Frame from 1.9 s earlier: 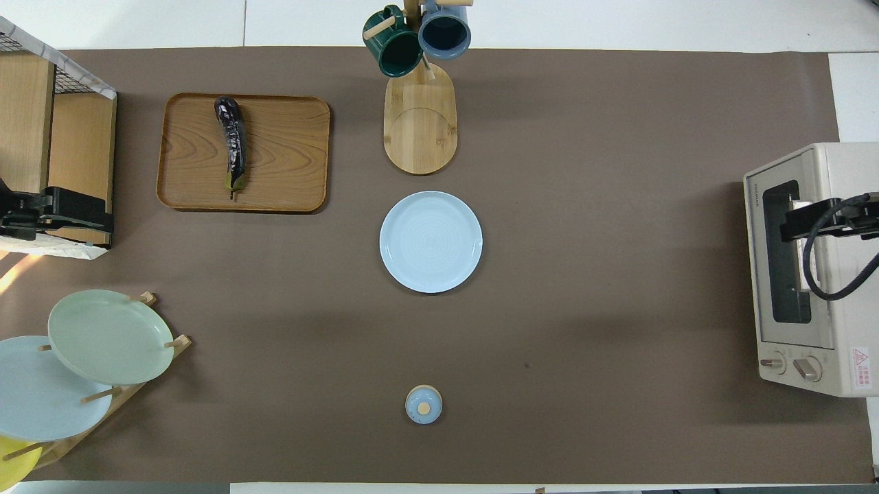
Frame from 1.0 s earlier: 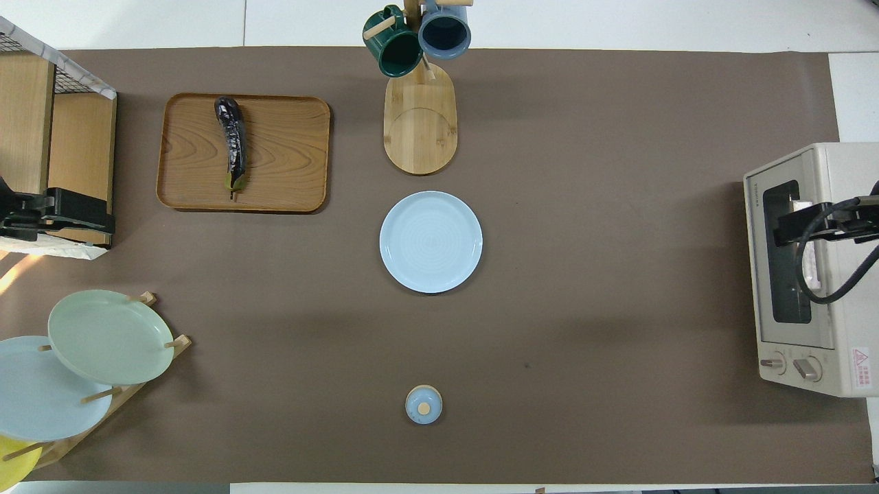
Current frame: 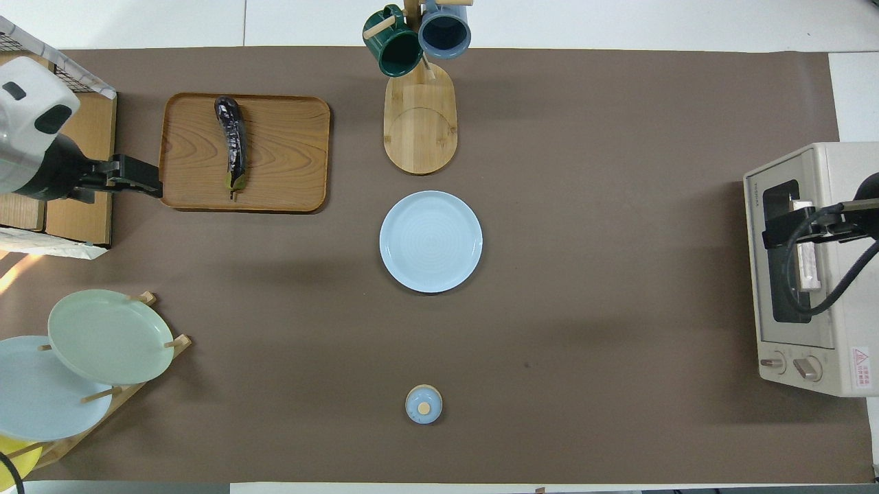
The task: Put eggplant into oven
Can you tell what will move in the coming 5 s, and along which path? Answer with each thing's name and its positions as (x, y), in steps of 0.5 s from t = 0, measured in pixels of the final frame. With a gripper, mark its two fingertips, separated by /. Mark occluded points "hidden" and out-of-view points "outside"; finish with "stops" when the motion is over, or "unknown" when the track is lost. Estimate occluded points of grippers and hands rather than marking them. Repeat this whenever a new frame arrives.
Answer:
dark purple eggplant: (232, 144) (232, 144) (232, 144) (233, 144) (234, 143) (257, 153) (332, 197) (408, 241) (423, 243) stops
oven door with glass window: (787, 250) (787, 250) (787, 250) (780, 250) (757, 251) (723, 256) (718, 257) stops
robot's left gripper: (155, 187)/(91, 194) (223, 158)/(172, 162) (253, 150)/(208, 153) (252, 149)/(212, 152) (242, 153)/(228, 154) (243, 150)/(229, 151) (320, 182)/(304, 184) (421, 246)/(406, 247) (438, 252)/(424, 253) (436, 248)/(410, 250) (345, 204)/(289, 215)
robot's right gripper: (839, 235)/(770, 240) (812, 242)/(804, 243) (820, 248)/(820, 248) (812, 247)/(811, 247) (748, 248)/(747, 248) (675, 249)/(675, 249) (663, 251)/(663, 251) (656, 255)/(656, 255) (662, 242)/(628, 246) (645, 234)/(591, 243) (591, 238)/(539, 245)

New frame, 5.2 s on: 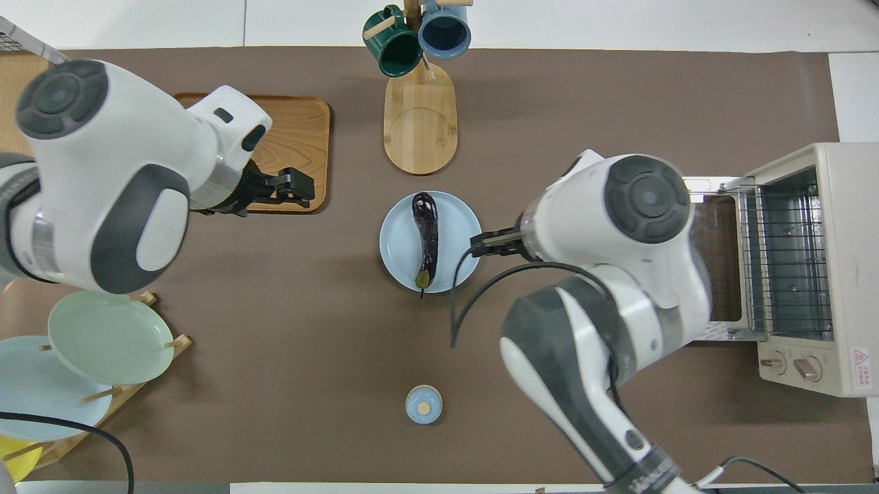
dark purple eggplant: (426, 242) (426, 242) (426, 242) (424, 246) (423, 251) (481, 229) hidden hidden hidden hidden hidden
light blue plate: (431, 242) (431, 242) (431, 242) (431, 246) (431, 251) (492, 235) (674, 240) (771, 249) (776, 256) (773, 258) hidden
robot's left gripper: (306, 198)/(249, 208) (182, 193)/(121, 200) (142, 222)/(73, 227) (147, 233)/(75, 233) (136, 232)/(64, 233) (136, 230)/(63, 230) (119, 235)/(43, 235) (105, 234)/(28, 236) stops
robot's right gripper: (543, 239)/(487, 248) (396, 254)/(342, 261) (381, 249)/(358, 252) (386, 261)/(370, 263) (385, 258)/(380, 259) (438, 241)/(436, 241) (610, 248)/(608, 248) (729, 266)/(727, 266) (733, 275)/(728, 277) (736, 259)/(713, 267) (657, 251)/(656, 251)

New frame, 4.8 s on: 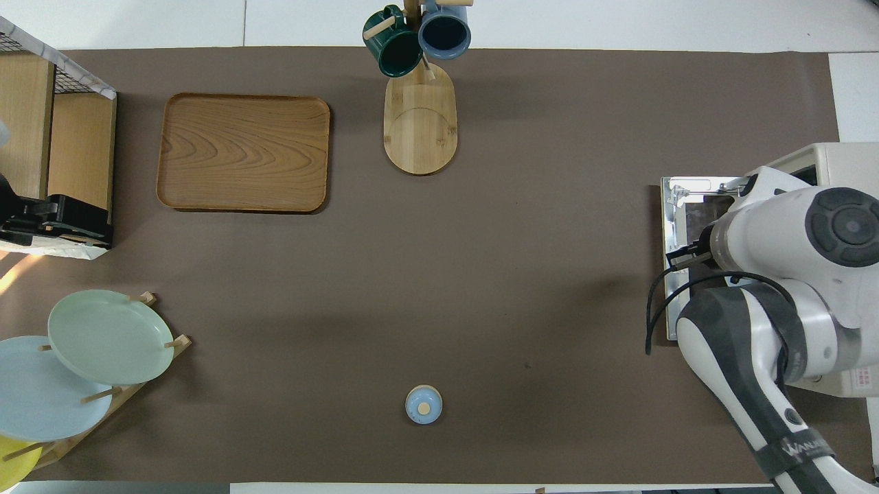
light blue plate: hidden (780, 262) (780, 262) (780, 262) hidden hidden (810, 262) stops
oven door with glass window: (711, 258) (711, 258) (711, 258) (723, 257) (782, 250) stops
robot's right gripper: (691, 250)/(689, 251) (644, 251)/(643, 251) (647, 254)/(647, 254) (657, 254)/(657, 254) (720, 235)/(719, 235) (803, 231)/(803, 232) (822, 220)/(790, 233) (815, 215)/(746, 229) (832, 218)/(761, 232) (868, 222)/(794, 231) (870, 223)/(795, 233)

